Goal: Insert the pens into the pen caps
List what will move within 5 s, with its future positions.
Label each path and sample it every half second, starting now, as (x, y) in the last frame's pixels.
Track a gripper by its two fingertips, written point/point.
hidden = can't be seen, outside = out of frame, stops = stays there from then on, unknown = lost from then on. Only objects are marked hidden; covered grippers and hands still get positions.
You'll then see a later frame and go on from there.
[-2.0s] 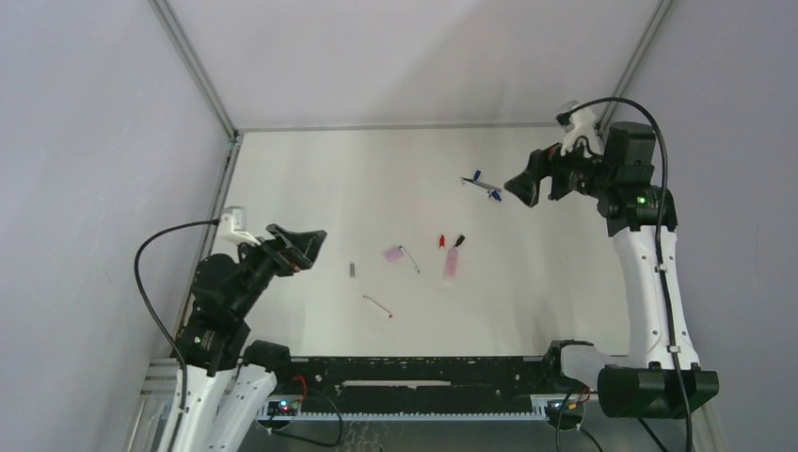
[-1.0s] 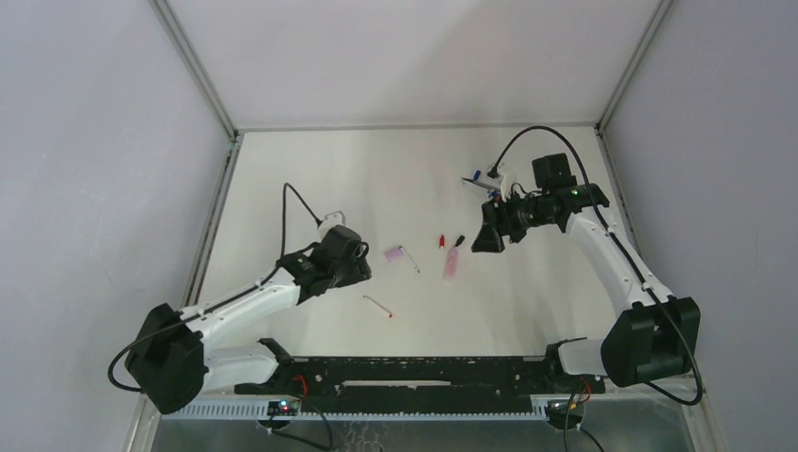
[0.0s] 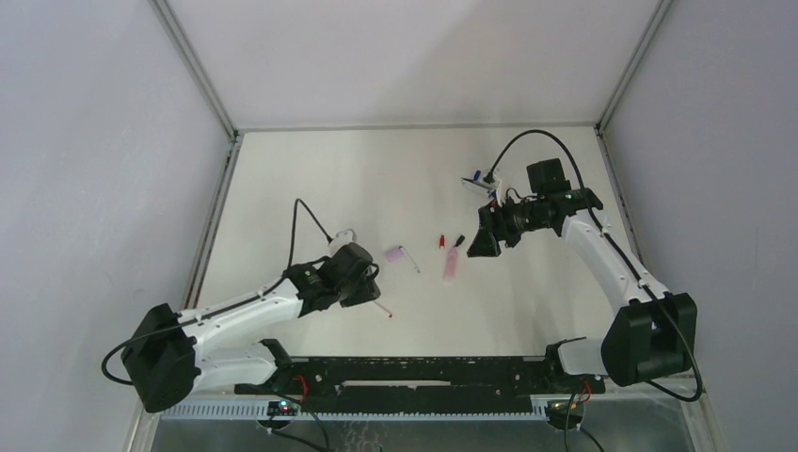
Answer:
white pen with red end: (378, 306) (378, 306) (378, 306) (380, 309) (383, 275) (387, 230) (403, 204) (418, 200) (424, 202) (441, 207) (474, 221)
robot's left gripper: (364, 296)/(379, 291) (365, 298)/(380, 290) (364, 308)/(377, 302) (374, 306)/(380, 303) (376, 302)/(378, 301) (386, 236)/(387, 236) (396, 195)/(397, 195) (421, 198)/(421, 198) (425, 199)/(426, 200) (402, 188)/(415, 197) (383, 210)/(406, 210)
robot's right gripper: (468, 254)/(481, 242) (468, 255)/(482, 242) (468, 255)/(482, 242) (468, 255)/(482, 242) (469, 254)/(482, 241) (466, 258)/(472, 234) (432, 236)/(437, 212) (422, 219)/(429, 204) (421, 216)/(423, 211) (432, 219)/(432, 219) (475, 231)/(475, 231)

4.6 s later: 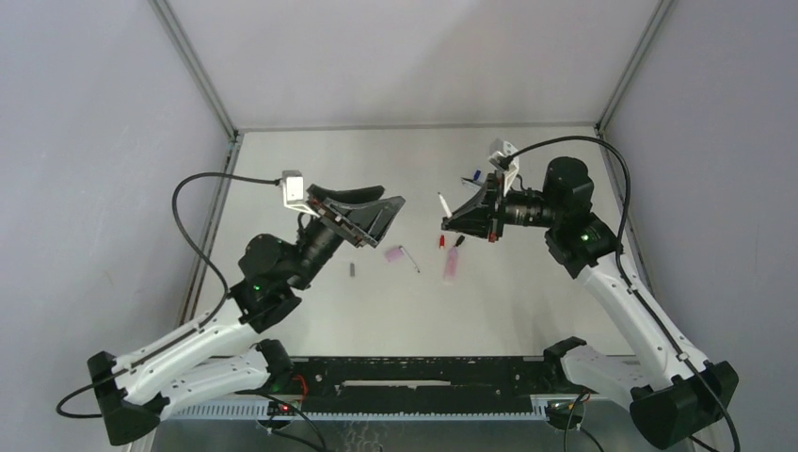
white pen with red end: (446, 210) (483, 225) (492, 234) stops
red pen cap: (441, 241) (441, 241) (441, 241) hidden (440, 240) hidden hidden (420, 290) (413, 291) (405, 293) (400, 293)
robot's left gripper: (383, 187)/(401, 197) (392, 230)/(413, 229) (425, 236)/(442, 235) (439, 244)/(450, 245) (442, 241)/(445, 241) (423, 246)/(423, 246) (406, 292)/(406, 292) (402, 298)/(402, 300) (407, 269)/(408, 279) (409, 289)/(410, 290) (398, 307)/(398, 307)
robot's right gripper: (444, 221)/(444, 221) (483, 237)/(483, 237) (496, 252)/(496, 252) stops

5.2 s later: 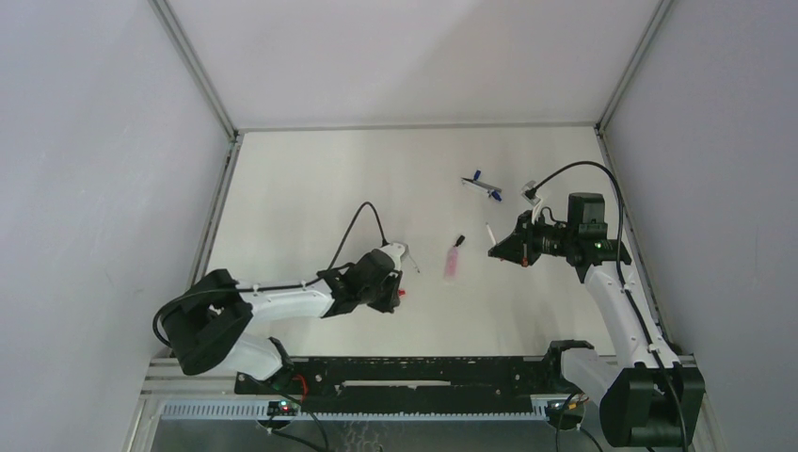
robot's left gripper: (398, 302)/(398, 302) (394, 284)/(394, 284) (381, 278)/(382, 278) (357, 221)/(373, 220) (355, 239)/(366, 228) (380, 273)/(387, 263) (386, 284)/(396, 273) (387, 287)/(398, 276) stops

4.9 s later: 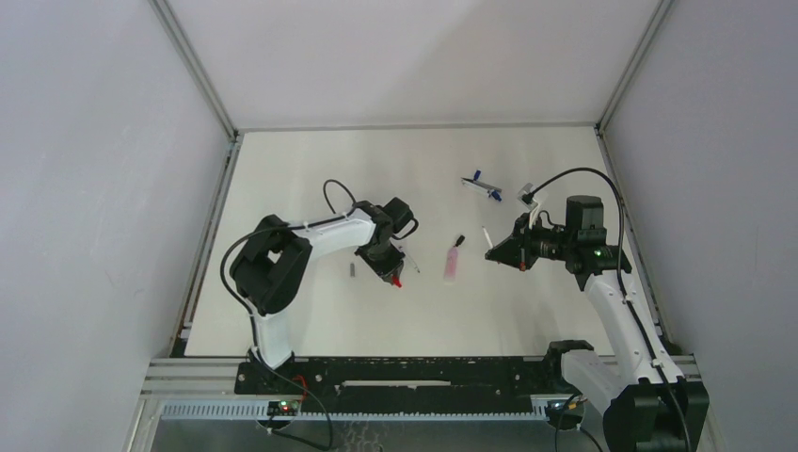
white pen with red end: (489, 240) (489, 240) (488, 240) (474, 221) (461, 217) (449, 222) (446, 226) (443, 226) stops
red pen cap: (397, 281) (395, 280) (399, 250) (407, 209) (415, 195) (422, 202) stops
robot's left gripper: (392, 283)/(396, 279) (393, 280)/(395, 278) (398, 246)/(400, 244) (419, 193)/(420, 194) (405, 191)/(405, 195) (419, 199)/(419, 203) stops
robot's right gripper: (488, 254)/(488, 254) (488, 254)/(488, 254) (487, 254)/(487, 254) (477, 222)/(477, 222) (455, 228)/(455, 228) (447, 237)/(447, 237) (445, 242)/(445, 242) stops

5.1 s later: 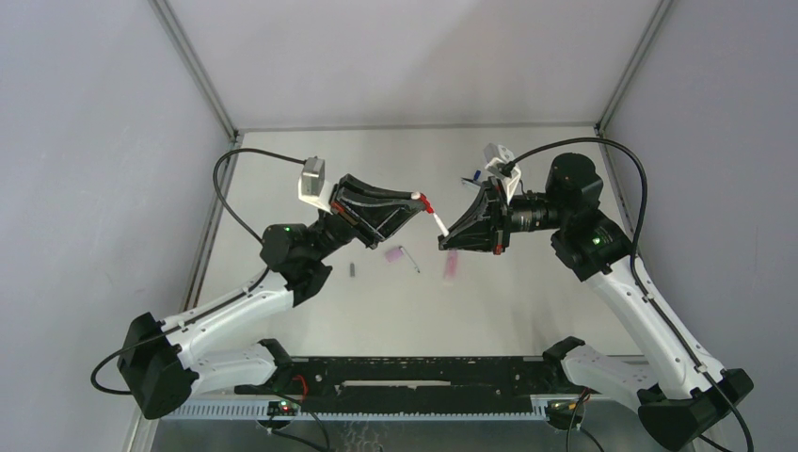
white pen with red end: (440, 224) (440, 224) (440, 224) (444, 223) (445, 219) (445, 210) (446, 198) (449, 191) (451, 190) (454, 201) (456, 211)
red pen cap: (424, 202) (425, 202) (429, 205) (435, 207) (437, 202) (438, 192) (441, 179) (441, 171) (445, 170) (447, 182) (449, 192)
robot's left gripper: (421, 198)/(421, 202) (422, 198)/(421, 202) (425, 201)/(425, 205) (438, 206)/(438, 209) (441, 197)/(441, 200) (444, 192)/(445, 195) (447, 182)/(449, 185) (450, 208)/(450, 208) (442, 245)/(446, 254) (421, 213)/(423, 239) (444, 204)/(447, 224)
robot's right gripper: (440, 242)/(440, 242) (440, 242)/(440, 242) (440, 242)/(440, 242) (444, 245)/(444, 245) (444, 231)/(444, 231) (447, 225)/(447, 225) (442, 214)/(442, 214) (446, 208)/(446, 208) (450, 207)/(450, 207) (453, 220)/(453, 220) (453, 226)/(453, 226)

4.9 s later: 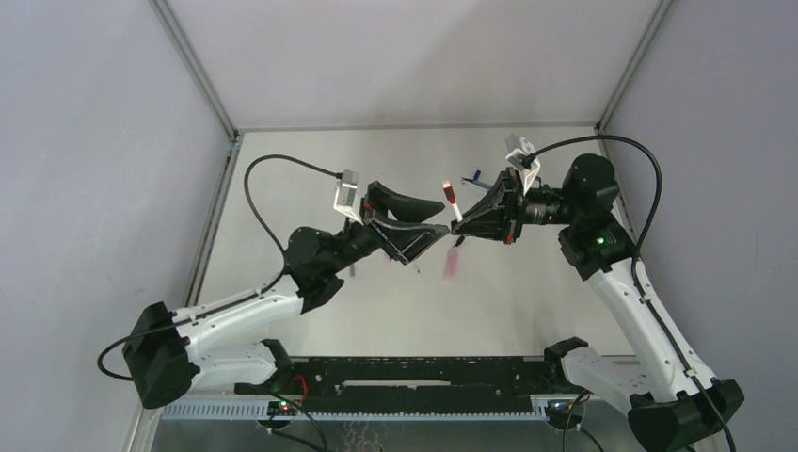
white pen with red end: (456, 211) (456, 211) (456, 211) (456, 211) (456, 211) (456, 207) (458, 195) (460, 198) (457, 208) stops
red pen cap: (449, 192) (449, 194) (449, 193) (449, 192) (449, 192) (448, 189) (451, 176) (454, 180) (451, 191) stops
robot's left gripper: (441, 205)/(445, 227) (455, 206)/(456, 217) (452, 198)/(452, 222) (444, 179)/(448, 196) (448, 181)/(451, 192) (452, 190)/(453, 190) (459, 172)/(459, 173) (444, 196)/(448, 207) (412, 196)/(417, 216) (446, 201)/(451, 216) (456, 206)/(459, 217)
robot's right gripper: (453, 225)/(453, 225) (453, 226)/(453, 226) (453, 227)/(453, 227) (453, 227)/(453, 227) (453, 227)/(453, 227) (452, 223)/(452, 223) (454, 203)/(454, 203) (454, 208)/(454, 208) (454, 225)/(454, 225) stops

